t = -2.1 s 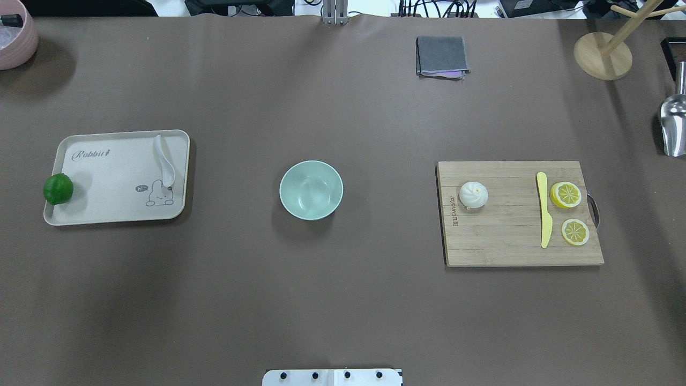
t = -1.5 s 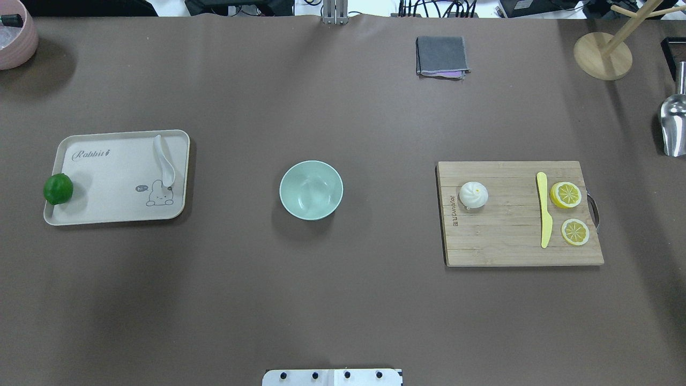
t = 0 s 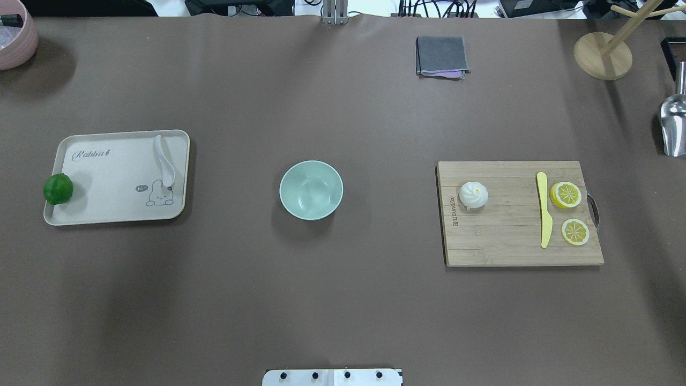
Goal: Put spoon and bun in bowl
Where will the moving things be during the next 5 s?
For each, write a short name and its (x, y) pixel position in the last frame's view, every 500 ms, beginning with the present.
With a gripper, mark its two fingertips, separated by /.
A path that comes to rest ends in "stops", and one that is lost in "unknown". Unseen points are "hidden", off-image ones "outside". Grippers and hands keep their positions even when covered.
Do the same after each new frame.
white steamed bun: (473, 195) (473, 195) (473, 195) (473, 195) (473, 195) (473, 196) (457, 191) (422, 184) (384, 185) (346, 187) (318, 188)
robot's left gripper: outside outside (48, 143)/(85, 145) (100, 151)/(139, 150) (112, 152)/(150, 152) (116, 150)/(154, 150) (120, 148)/(158, 147) (115, 146)/(154, 144) (116, 145)/(154, 143) (116, 147)/(155, 143) (123, 149)/(158, 146)
robot's right gripper: outside outside (568, 153)/(608, 155) (495, 169)/(534, 170) (468, 184)/(503, 182) (463, 193)/(490, 190) (462, 191)/(469, 190) (376, 172)/(384, 173) (315, 171)/(321, 172) (297, 170)/(318, 175) (308, 167)/(349, 177)

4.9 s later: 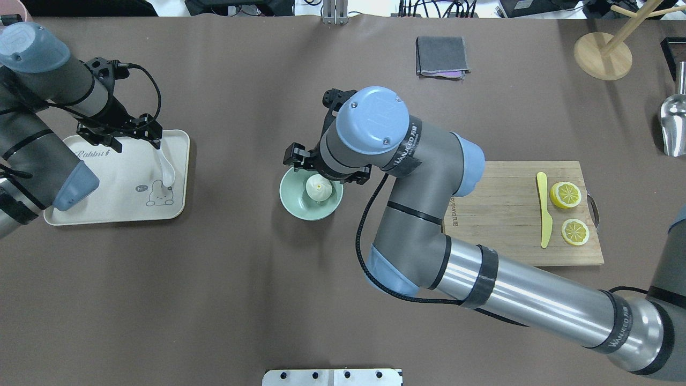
white soup spoon: (165, 162) (165, 162) (165, 162) (163, 164) (163, 163) (199, 165) (263, 169) (292, 174) (298, 180) stops
robot's left gripper: (119, 149)/(157, 146) (135, 151)/(164, 148) (146, 156)/(167, 154) (151, 158)/(164, 157) (163, 154)/(165, 154) (191, 132)/(194, 132) (266, 144)/(269, 143) (292, 163)/(294, 162) (286, 167)/(301, 164) (217, 145)/(258, 140) (60, 123)/(108, 133)
robot's right gripper: (297, 167)/(338, 178) (329, 163)/(370, 174) (342, 162)/(383, 172) (345, 162)/(385, 172) (346, 159)/(387, 169) (358, 152)/(398, 163) (438, 145)/(478, 151) (466, 148)/(506, 153) (476, 151)/(517, 157) (512, 144)/(552, 149) (630, 147)/(671, 144)

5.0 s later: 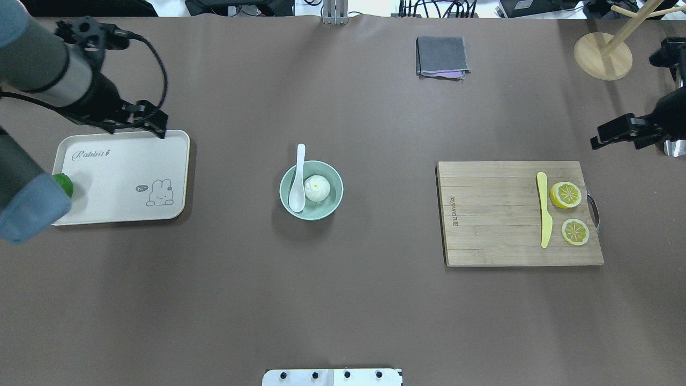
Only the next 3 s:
robot's left gripper: (60, 123)/(108, 133) outside outside outside outside outside outside
robot's right gripper: (630, 147)/(671, 144) outside outside stops

